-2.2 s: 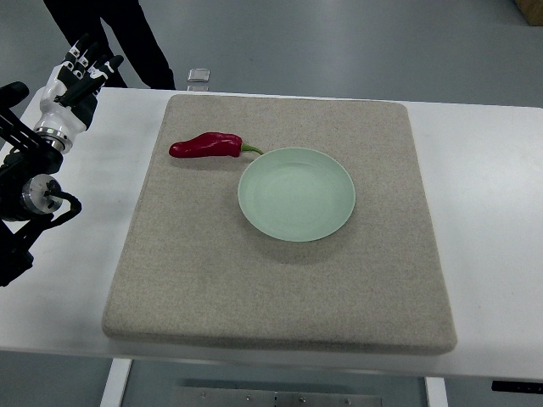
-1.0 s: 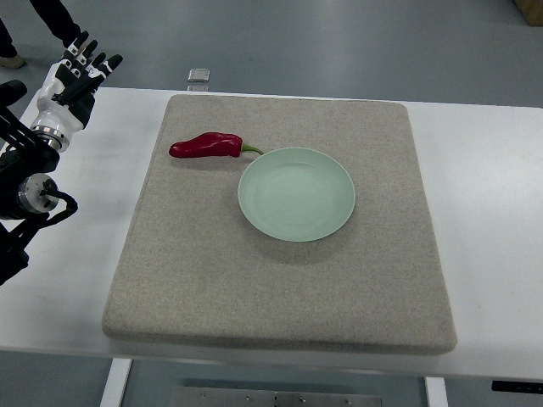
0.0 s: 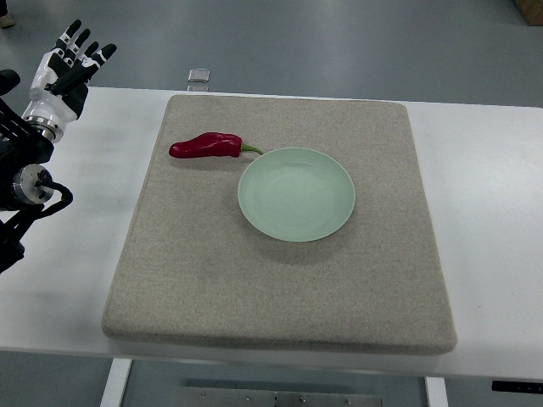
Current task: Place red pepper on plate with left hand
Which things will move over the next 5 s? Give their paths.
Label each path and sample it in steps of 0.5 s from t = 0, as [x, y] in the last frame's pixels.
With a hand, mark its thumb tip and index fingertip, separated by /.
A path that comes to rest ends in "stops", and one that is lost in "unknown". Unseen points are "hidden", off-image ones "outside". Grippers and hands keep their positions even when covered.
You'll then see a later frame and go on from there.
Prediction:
black and white robot hand: [115, 46]/[80, 21] [113, 41]/[78, 15] [127, 42]/[91, 9] [161, 56]/[133, 7] [202, 74]/[187, 8] [223, 96]/[225, 25] [230, 121]/[251, 56] [223, 131]/[249, 72] [215, 143]/[245, 90] [213, 153]/[243, 104] [213, 156]/[241, 111]

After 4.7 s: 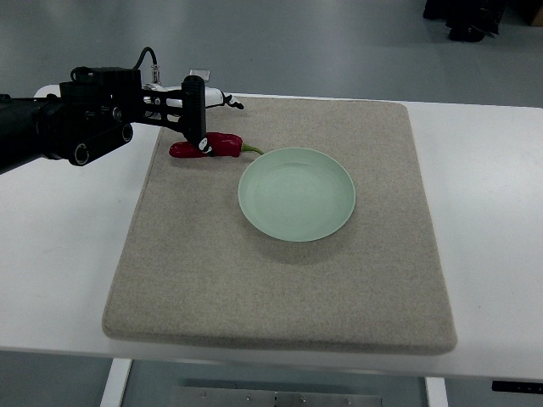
red chili pepper: [212, 146] [212, 146] [212, 146] [212, 146] [212, 146] [211, 147] [211, 147] [213, 144] [228, 134] [248, 120] [279, 140]
black and white robot hand: [213, 155]/[243, 108] [213, 156]/[240, 113] [214, 156]/[238, 121] [218, 155]/[237, 129] [219, 155]/[236, 134] [222, 154]/[235, 137] [223, 154]/[236, 137] [226, 151]/[238, 135] [241, 141]/[253, 124] [261, 127]/[274, 109] [291, 148]/[307, 131]

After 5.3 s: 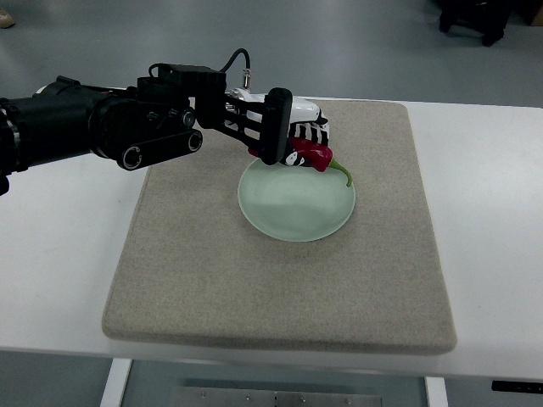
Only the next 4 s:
red chili pepper: [297, 154] [303, 174] [294, 181] [293, 184] [299, 186] stops
black and white robot hand: [309, 163]/[326, 147] [312, 185]/[330, 170] [304, 192]/[322, 178] [293, 196]/[327, 164] [304, 185]/[348, 127] [301, 131]/[318, 63] [265, 72]/[248, 8] [205, 48]/[169, 8] [166, 53]/[130, 25]

